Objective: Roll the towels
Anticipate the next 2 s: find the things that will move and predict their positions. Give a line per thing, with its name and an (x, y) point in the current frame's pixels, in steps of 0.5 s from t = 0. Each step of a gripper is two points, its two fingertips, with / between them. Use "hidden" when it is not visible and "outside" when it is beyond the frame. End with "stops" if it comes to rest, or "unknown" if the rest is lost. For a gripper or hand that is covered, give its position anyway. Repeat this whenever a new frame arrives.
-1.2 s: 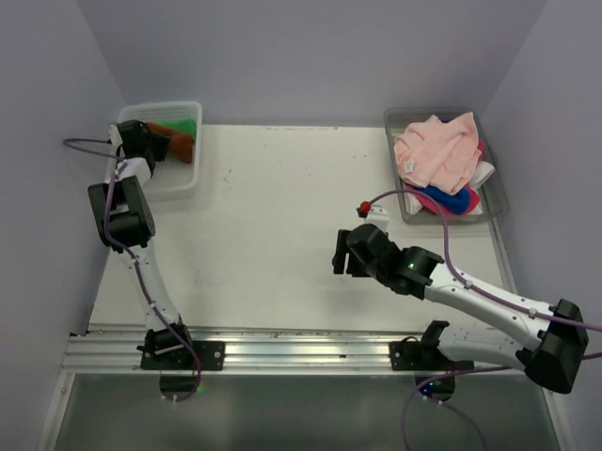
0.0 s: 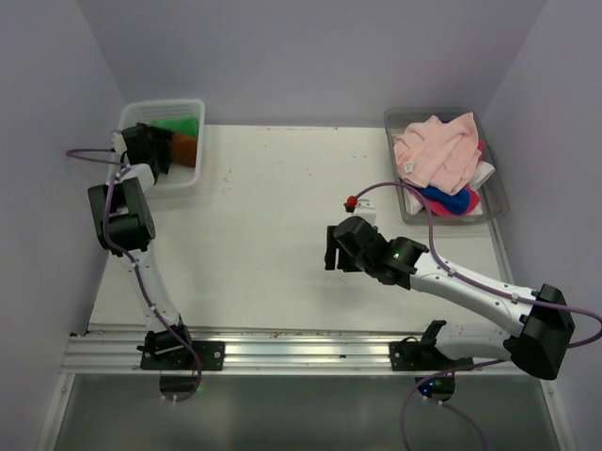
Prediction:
robot's left gripper: (170, 158)/(173, 132) (162, 154)/(167, 127) (156, 156)/(167, 129) (218, 170)/(244, 155) (267, 221)/(300, 221)
robot's right gripper: (327, 257)/(351, 256) (332, 259)/(356, 258) (337, 261)/(361, 260) (350, 246)/(377, 246) (364, 230)/(391, 235)

